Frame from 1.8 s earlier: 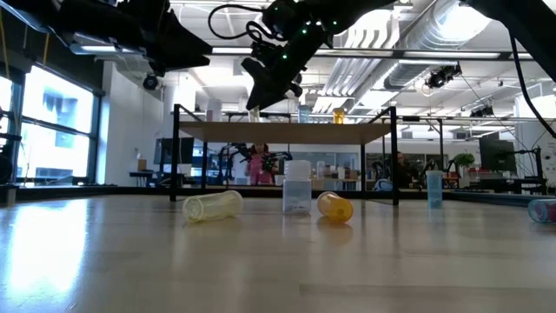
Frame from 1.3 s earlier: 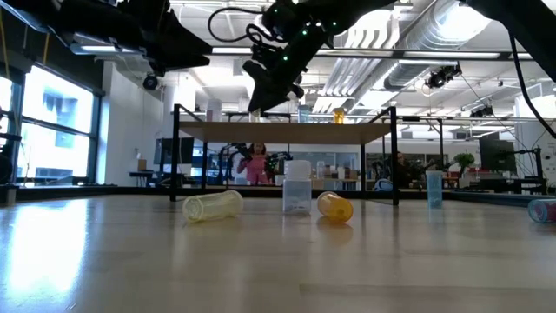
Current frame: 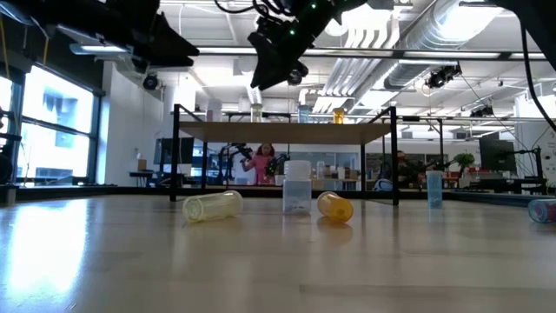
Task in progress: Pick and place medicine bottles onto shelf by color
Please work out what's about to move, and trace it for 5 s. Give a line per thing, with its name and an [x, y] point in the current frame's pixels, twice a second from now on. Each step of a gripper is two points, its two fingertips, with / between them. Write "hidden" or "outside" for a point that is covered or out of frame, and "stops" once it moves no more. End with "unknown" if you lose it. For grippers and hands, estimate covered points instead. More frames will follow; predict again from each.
robot's left gripper: [194, 63]/[199, 54] [174, 73]/[183, 68] stops
robot's right gripper: [251, 87]/[258, 89] [223, 77]/[230, 80] [221, 100]/[228, 102] [225, 99]/[232, 100] [227, 99]/[234, 101] [224, 96]/[231, 99] [220, 65]/[226, 67] [226, 89]/[233, 90] [225, 102]/[231, 104] [221, 103]/[227, 105] [218, 102]/[224, 104]

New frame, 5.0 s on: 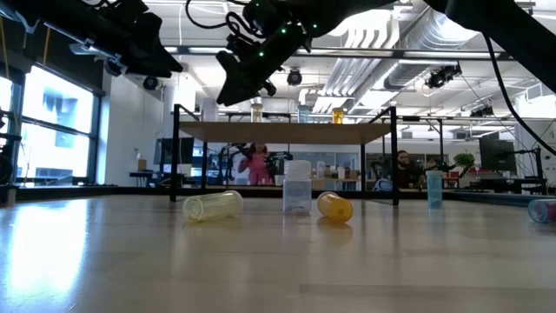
robot's right gripper: [218, 102]/[224, 104] [224, 96]/[230, 98] [239, 66]/[242, 70] [283, 74]/[285, 77] [310, 80]/[312, 83] [309, 78]/[311, 80] [359, 103]/[361, 103] [400, 98]/[407, 100] [428, 105]/[439, 107] [438, 133]/[458, 136] [428, 152]/[447, 157]

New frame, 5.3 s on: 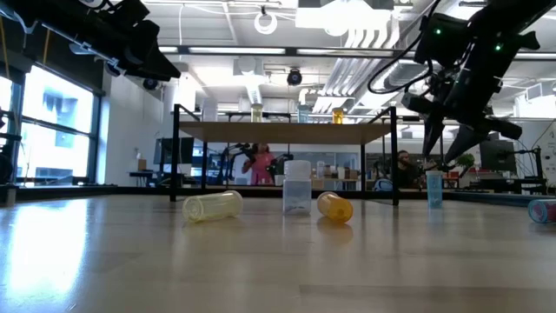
tall light blue bottle: [434, 190] [433, 190] [432, 186] [428, 159] [423, 132] [399, 76] [358, 76] [326, 85] [307, 102] [304, 108] [304, 110]
robot's right gripper: [424, 159]/[443, 164] [421, 172]/[439, 176] [424, 181]/[440, 183] [426, 179]/[436, 181] [417, 132]/[427, 134] [394, 70]/[402, 73] [354, 67]/[361, 69] [320, 79]/[326, 82] [303, 96]/[309, 100] [301, 105]/[307, 108] [300, 105]/[310, 109]

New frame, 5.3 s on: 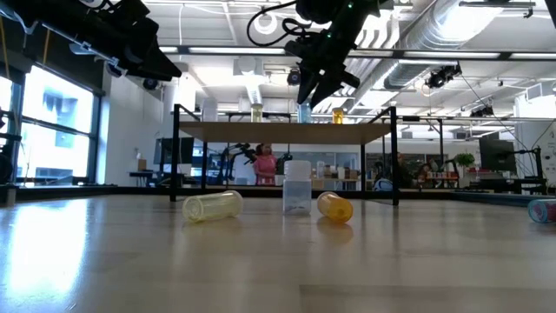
robot's left gripper: [172, 78]/[181, 75] [172, 78]/[181, 75] [172, 79]/[181, 75] [185, 69]/[188, 57] [196, 90]/[196, 71] [206, 85]/[206, 62] [206, 109]/[212, 89] [203, 144]/[211, 128] [202, 179]/[212, 170] [199, 199]/[208, 195] [194, 214]/[201, 216]
robot's right gripper: [300, 105]/[310, 109] [303, 86]/[312, 91] [319, 81]/[328, 85] [352, 101]/[357, 100] [374, 119]/[378, 115] [364, 107]/[369, 104] [369, 74]/[374, 74] [380, 74]/[386, 78] [377, 70]/[383, 75] stops

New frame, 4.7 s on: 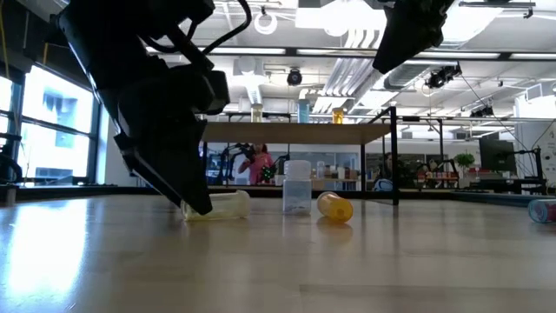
tall pale yellow bottle: [215, 206] [214, 205] [212, 194] [210, 138] [207, 82] [215, 34] [219, 29] [220, 21] [221, 16] stops
robot's left gripper: [195, 212]/[205, 212] [195, 215]/[198, 217] [195, 217]/[195, 218] [194, 151]/[192, 147] [201, 97]/[200, 89] [217, 47]/[215, 40] [221, 44]/[220, 39] [223, 32]/[222, 27] stops
robot's right gripper: [375, 69]/[381, 74] [375, 69]/[380, 73] [372, 67]/[377, 71] [371, 66]/[376, 71] [334, 26]/[339, 37] outside/[310, 10] outside outside outside outside outside/[227, 0]

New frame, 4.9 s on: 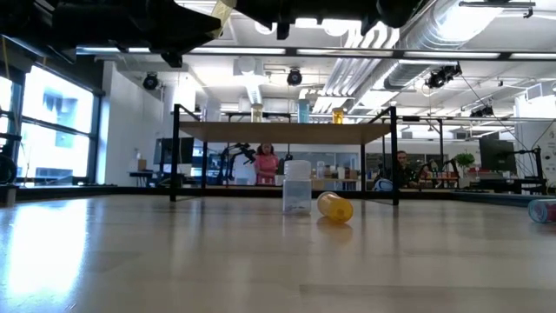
tall pale yellow bottle: [221, 16] [221, 16] [221, 16] [221, 17] [221, 21] [224, 29] [237, 52] [248, 61] [248, 85] [255, 101] [255, 107]
robot's left gripper: [223, 31]/[222, 25] [223, 30]/[222, 24] [223, 32]/[222, 26] [223, 32]/[222, 26] [223, 33]/[222, 26] [221, 52]/[223, 42] [218, 58]/[223, 48] [199, 62]/[203, 53] [188, 58]/[191, 47] stops
robot's right gripper: outside/[227, 1] outside/[218, 1] outside/[219, 7] outside/[218, 6] outside/[218, 7] [218, 11]/[221, 19] [232, 41]/[236, 47] [242, 51]/[247, 55] [241, 76]/[247, 79] [246, 91]/[253, 94] [245, 100]/[252, 103]

